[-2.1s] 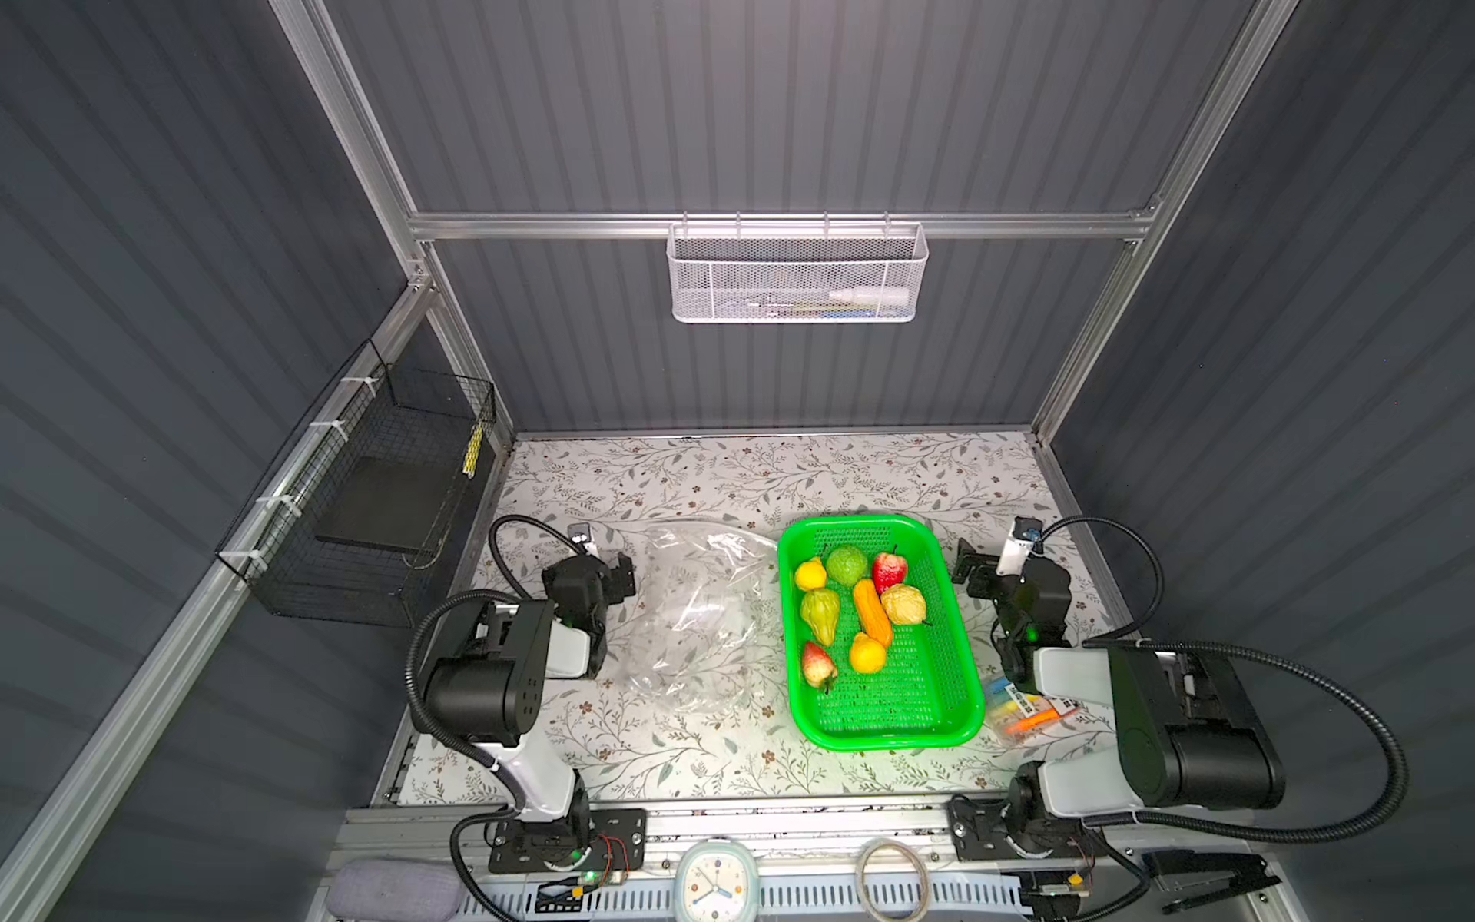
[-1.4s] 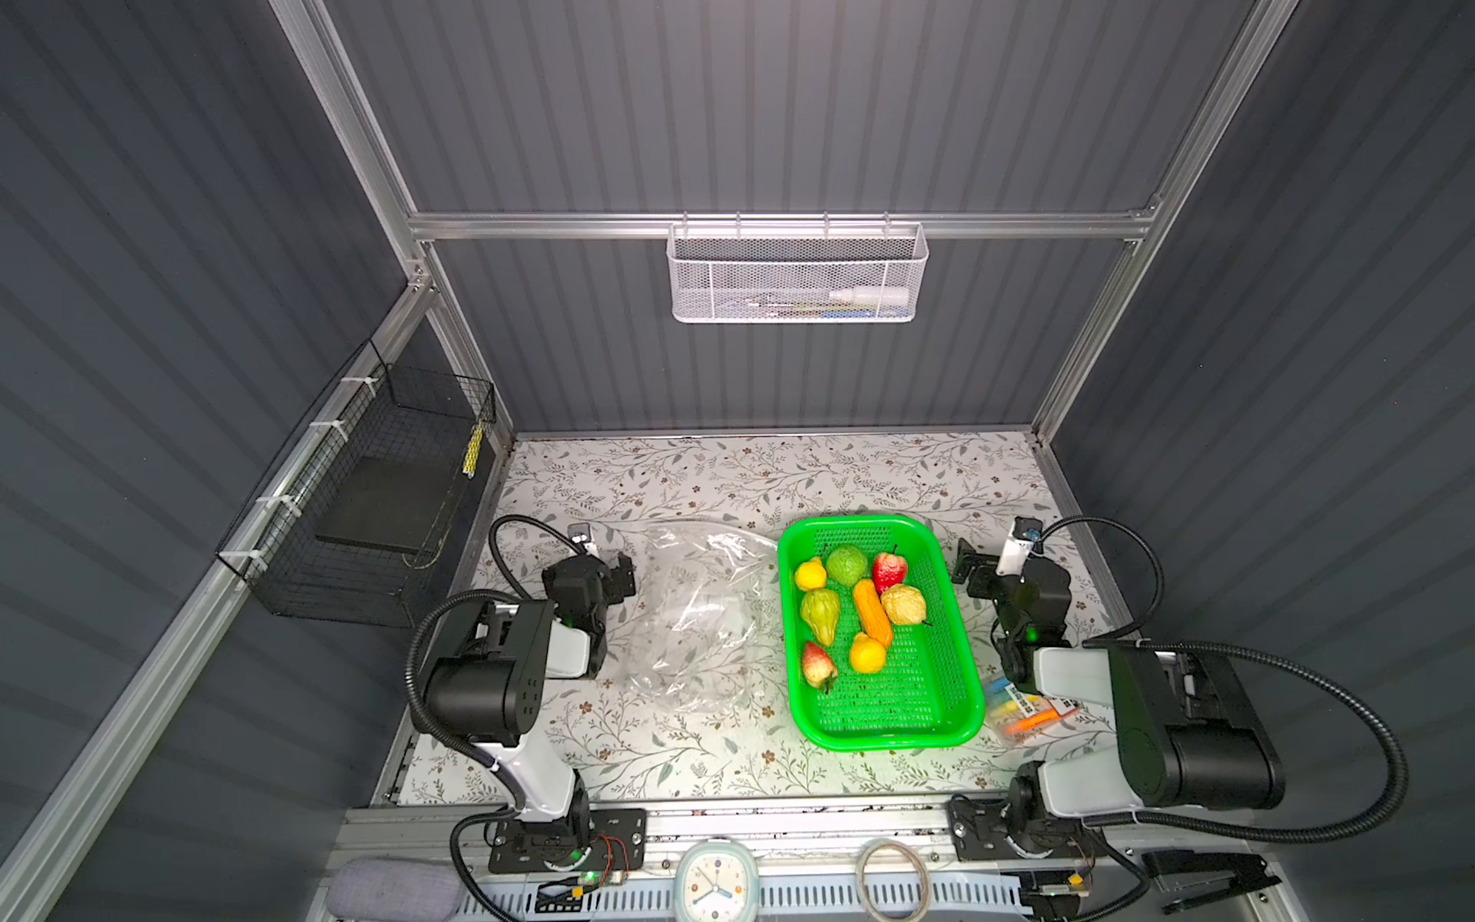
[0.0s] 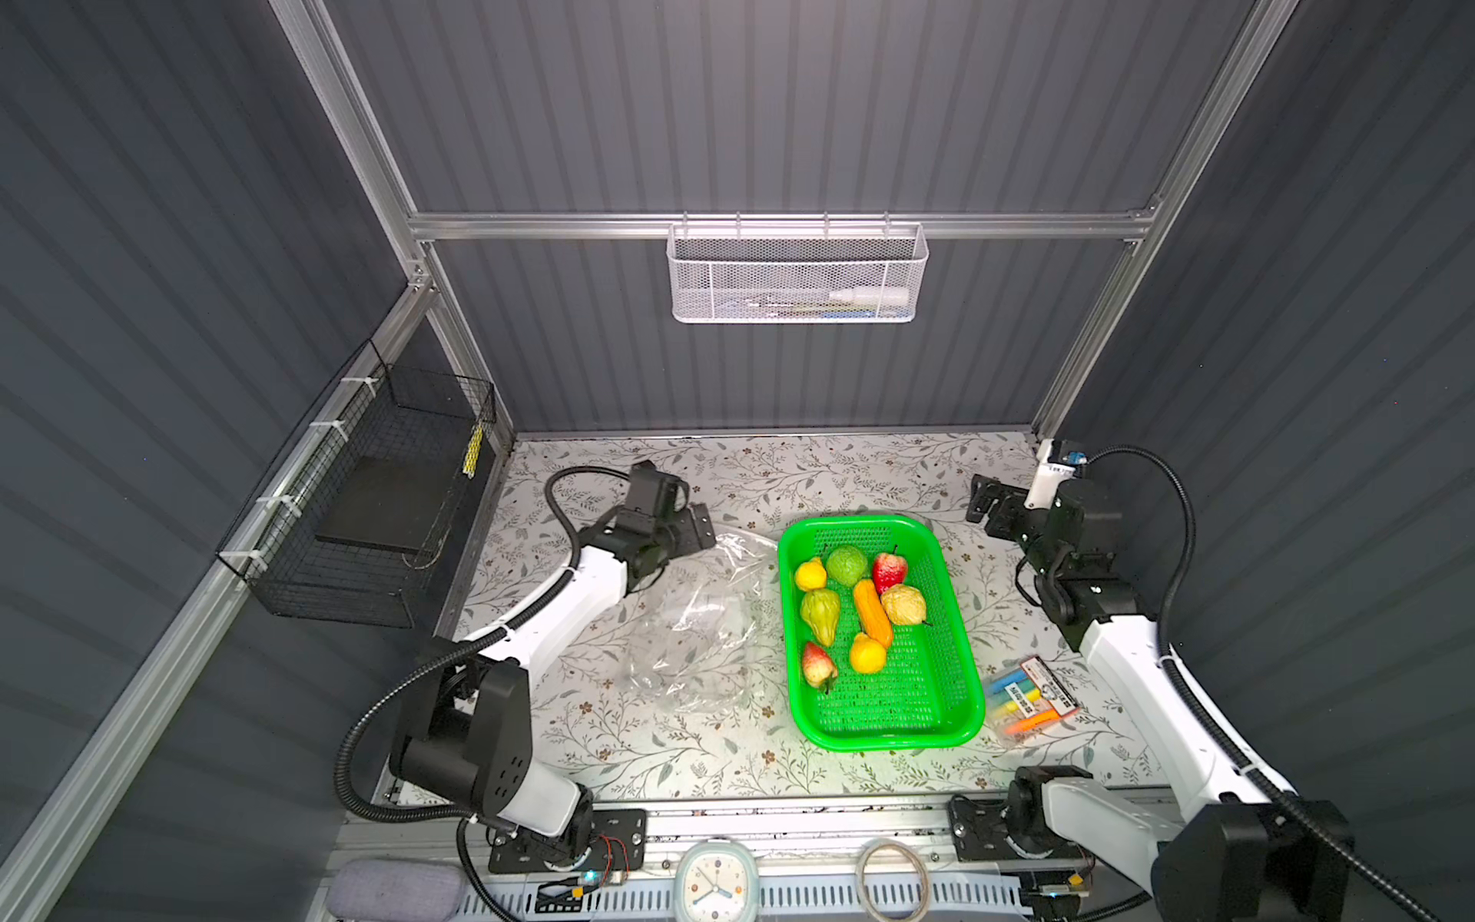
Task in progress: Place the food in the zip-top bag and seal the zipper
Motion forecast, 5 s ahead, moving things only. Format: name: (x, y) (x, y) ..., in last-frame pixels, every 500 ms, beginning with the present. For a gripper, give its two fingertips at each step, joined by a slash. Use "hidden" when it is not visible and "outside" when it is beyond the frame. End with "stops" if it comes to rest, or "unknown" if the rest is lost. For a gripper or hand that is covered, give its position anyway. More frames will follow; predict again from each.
clear zip-top bag: (701, 609) (701, 609) (701, 609) (691, 611) (658, 601) (642, 594) (651, 592) (660, 591) (666, 588) stops
green plastic basket: (878, 632) (878, 632) (878, 632) (878, 632) (878, 632) (880, 624) (886, 606) (892, 588) stops
round orange fruit: (867, 655) (867, 655) (867, 655) (867, 655) (867, 655) (869, 647) (876, 628) (882, 609) stops
yellow-green pear: (821, 613) (821, 613) (821, 613) (821, 613) (821, 613) (823, 607) (830, 592) (836, 578) stops
long orange carrot: (871, 611) (871, 611) (871, 611) (871, 611) (871, 611) (873, 605) (878, 589) (883, 573) stops
red-yellow peach: (818, 666) (818, 666) (818, 666) (818, 666) (818, 666) (822, 660) (832, 644) (842, 629) stops
yellow lemon: (809, 574) (809, 574) (809, 574) (809, 574) (809, 574) (811, 569) (815, 556) (819, 542) stops
round green fruit: (848, 565) (848, 565) (848, 565) (848, 565) (848, 565) (849, 559) (850, 545) (852, 531) hidden hidden hidden
red apple: (890, 569) (890, 569) (890, 569) (890, 569) (890, 569) (890, 563) (890, 547) (890, 532) hidden hidden hidden
pale yellow lumpy vegetable: (903, 604) (903, 604) (903, 604) (903, 604) (903, 604) (905, 596) (908, 576) (911, 556) stops
robot's left gripper: (652, 539)/(705, 523) (701, 630)/(749, 598) (665, 672)/(711, 634) (619, 657)/(669, 625) (564, 587)/(617, 563) (600, 549)/(655, 527) (622, 552)/(676, 531) (666, 554)/(720, 537) (689, 549)/(734, 540) (710, 556)/(719, 554) (728, 512)/(729, 512)
robot's right gripper: (976, 478)/(1034, 491) (910, 510)/(962, 523) (803, 498)/(840, 494) (733, 520)/(767, 512) (770, 550)/(807, 545) (770, 570)/(796, 568) (780, 558)/(791, 556) (778, 524)/(813, 521) (823, 501)/(878, 501) (843, 526)/(899, 527) (810, 531)/(850, 532)

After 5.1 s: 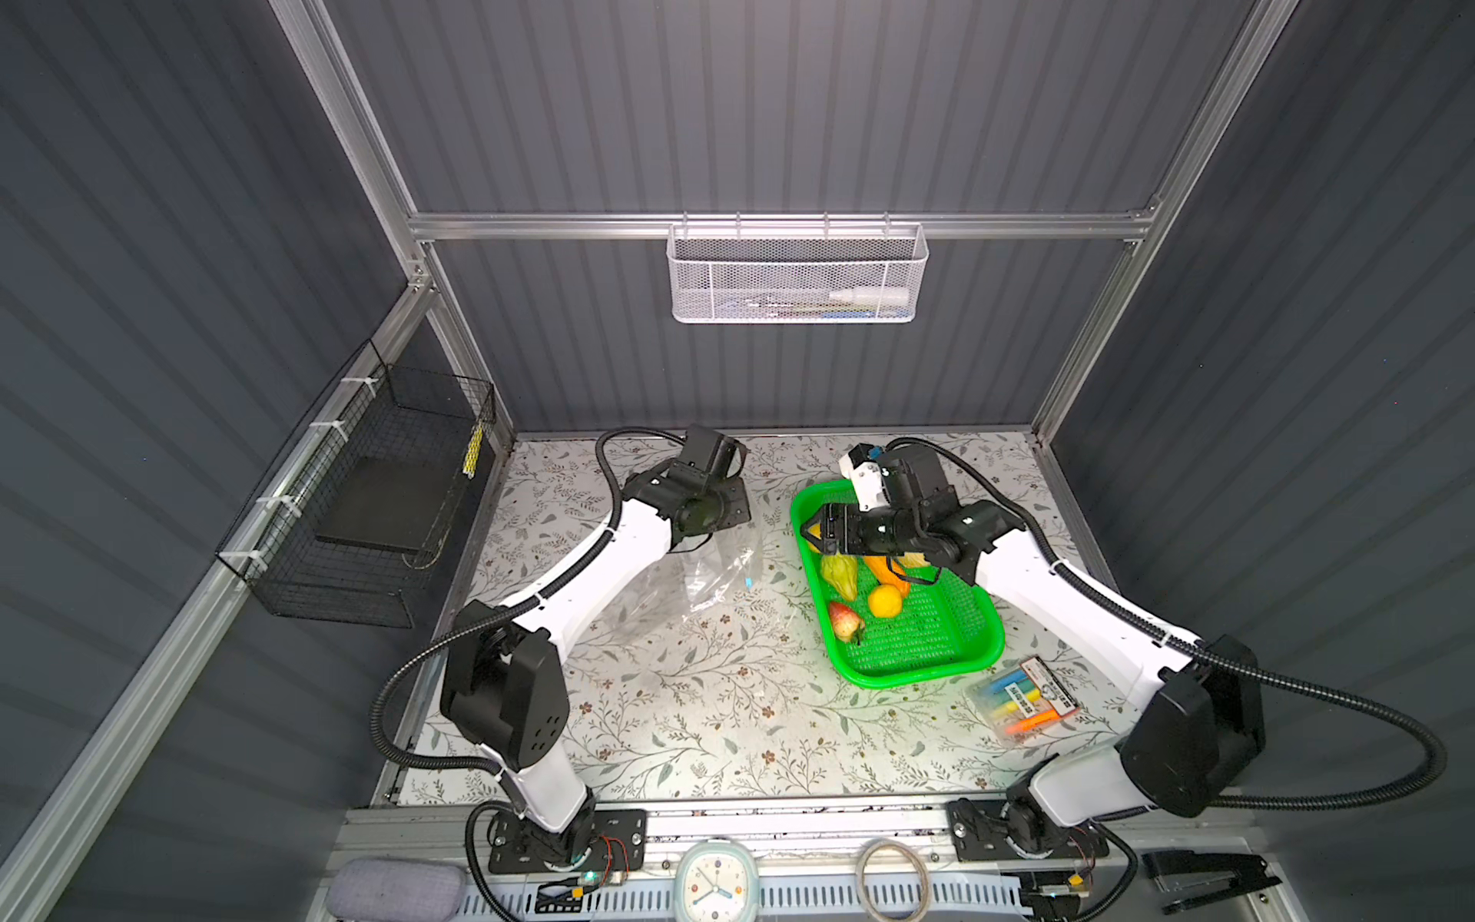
clear zip-top bag: (675, 579) (688, 579) (692, 581) (691, 585) (695, 589) (699, 597) (692, 610) (693, 616) (705, 618) stops
robot's left gripper: (732, 508)/(732, 507) (754, 515)/(755, 515) (748, 521)/(748, 521) (742, 533)/(743, 532) (747, 532)/(748, 531) (731, 544)/(732, 544) (730, 560)/(730, 560) (747, 569)/(748, 569) (759, 584)/(759, 584) stops
robot's right gripper: (802, 530)/(838, 532) (769, 530)/(789, 533) (794, 533)/(795, 533) (782, 528)/(811, 532) (772, 550)/(786, 551) (791, 552)/(792, 553) (785, 554)/(814, 554) (857, 583)/(903, 579) (867, 599)/(918, 602) (861, 598)/(904, 602) (872, 584)/(901, 588)

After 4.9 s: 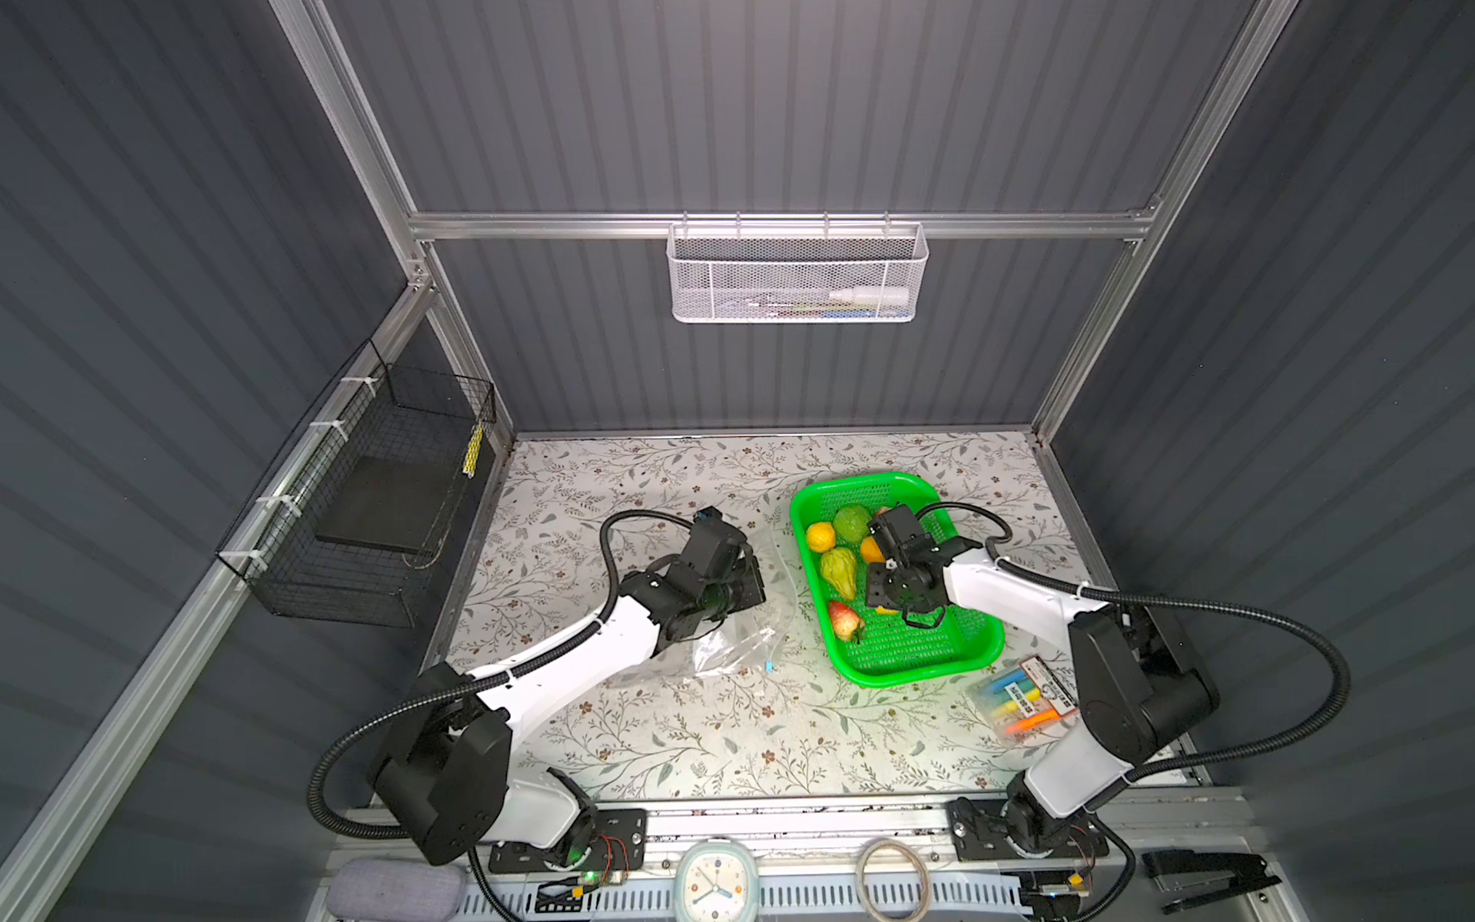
round orange fruit: (885, 602) (879, 570) (822, 581) (783, 586) (772, 597) (733, 628) (696, 632) stops
robot's right gripper: (871, 592)/(900, 595) (866, 566)/(893, 569) (796, 581)/(819, 578) (767, 579)/(790, 576) (766, 592)/(792, 589) (759, 592)/(799, 587) (809, 554)/(854, 548) (857, 573)/(901, 567) (829, 564)/(867, 559) (822, 570)/(858, 567) (824, 566)/(852, 565)

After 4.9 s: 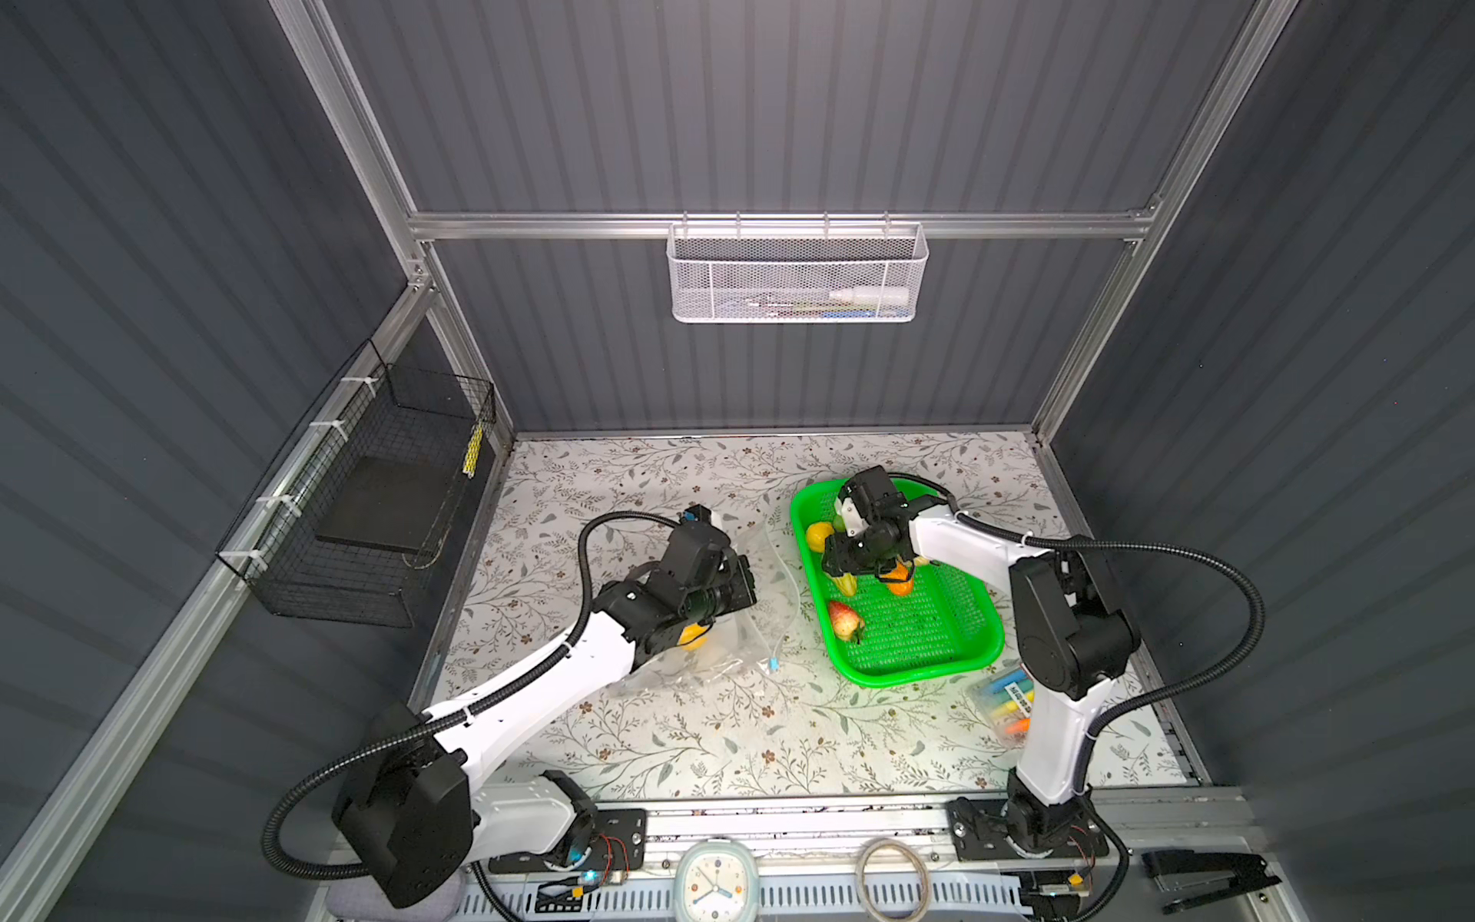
round orange fruit: (694, 634) (694, 634) (694, 634) (694, 634) (694, 636) (690, 641) (664, 659) stops
yellow-green pear: (841, 569) (820, 573) (798, 576) (781, 582) (778, 597) (764, 614) (696, 650) stops
robot's right gripper: (824, 567)/(852, 565) (839, 543)/(868, 541) (823, 558)/(849, 557) (767, 574)/(790, 571) (766, 590)/(792, 588) (755, 598)/(791, 591) (764, 576)/(805, 568) (862, 563)/(908, 555) (858, 567)/(893, 549) (861, 580)/(890, 562) (867, 575)/(883, 565)

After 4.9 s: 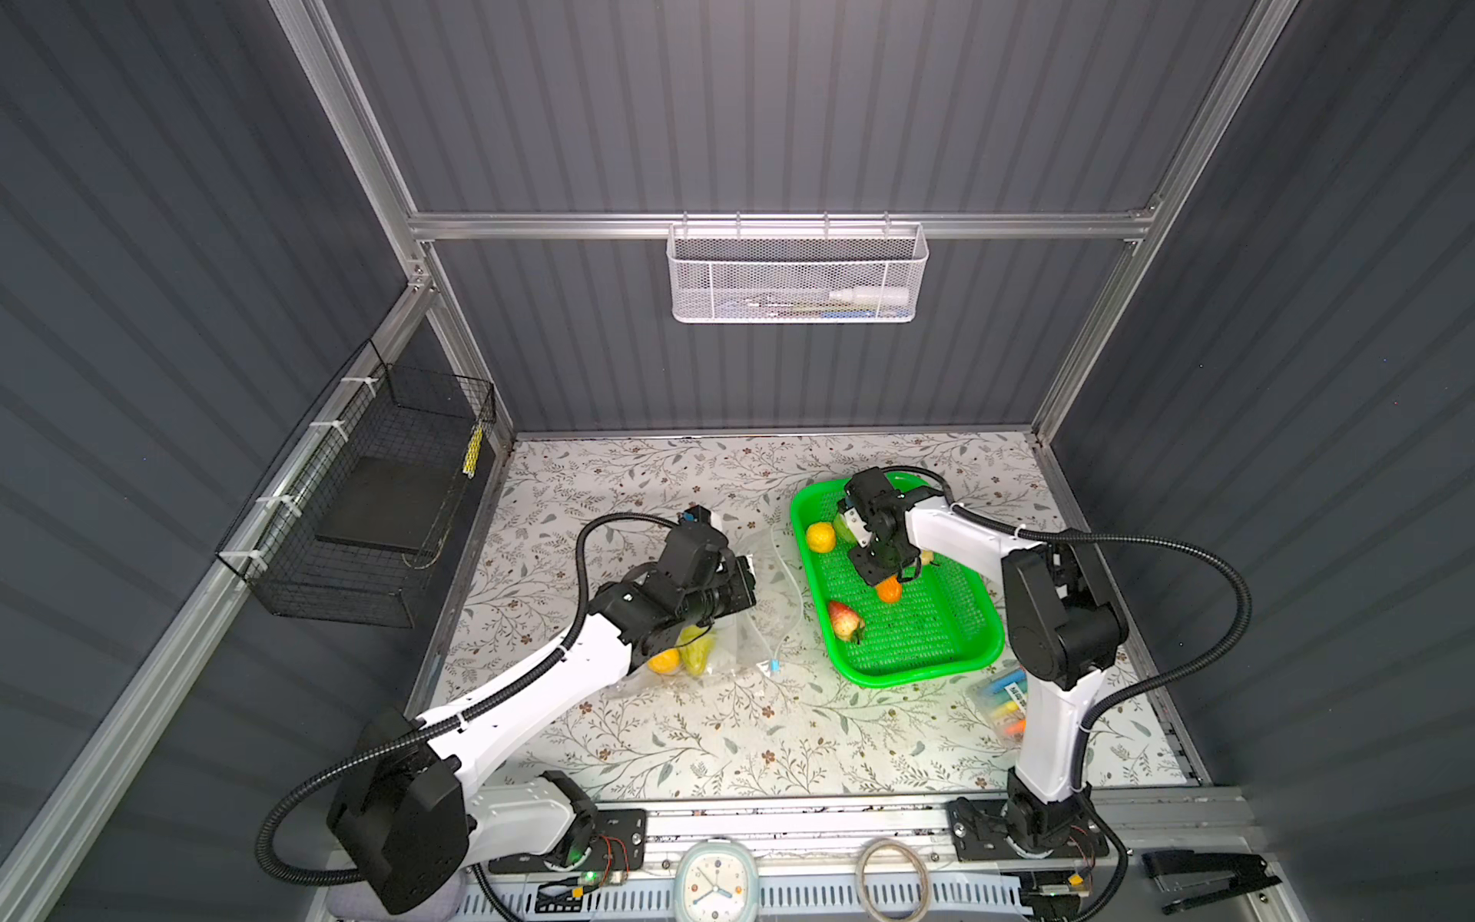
long orange carrot: (883, 572) (883, 554) (862, 551) (804, 575) (772, 598) (761, 612) (736, 627) stops
robot's right gripper: (866, 576)/(884, 565) (868, 554)/(885, 547) (850, 546)/(866, 547) (789, 568)/(803, 569) (760, 594)/(774, 594) (747, 603)/(764, 604) (744, 604)/(771, 606) (786, 567)/(822, 565) (856, 586)/(897, 579) (843, 614)/(880, 605) (837, 627)/(873, 618)

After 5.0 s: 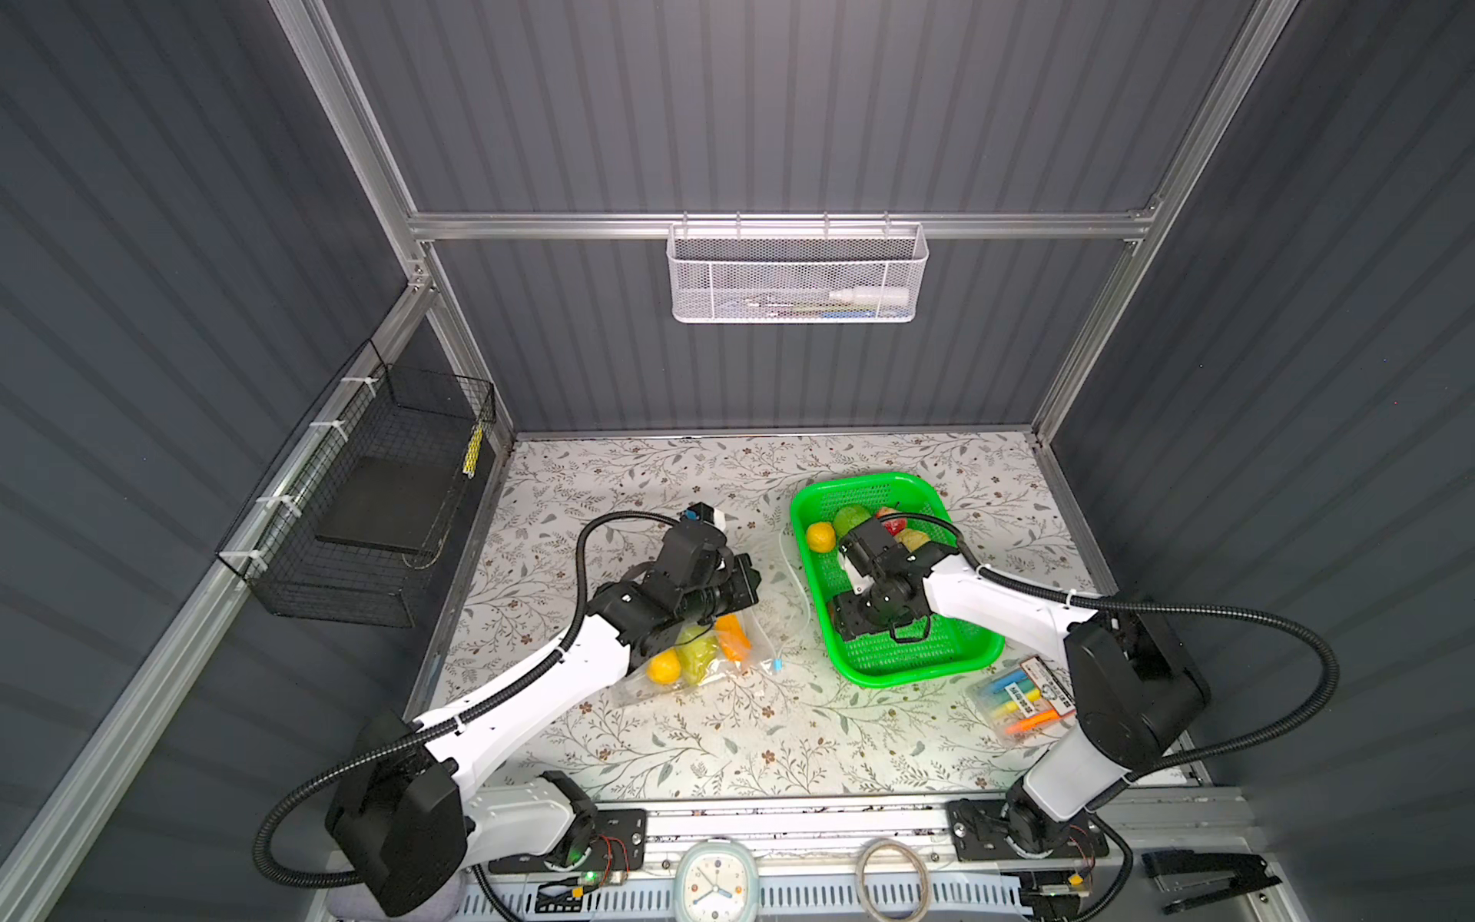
red-yellow peach: (846, 622) (846, 622) hidden hidden (864, 562) (812, 572) (772, 592) (760, 607) (746, 626) stops
robot's right gripper: (837, 627)/(873, 618) (836, 628)/(872, 619) (834, 621)/(874, 610) (838, 613)/(866, 605) (850, 575)/(881, 567) (802, 583)/(828, 576) (759, 606)/(784, 600) (748, 615)/(776, 609) (745, 611)/(782, 603) (806, 547)/(846, 545) (821, 539)/(857, 546)

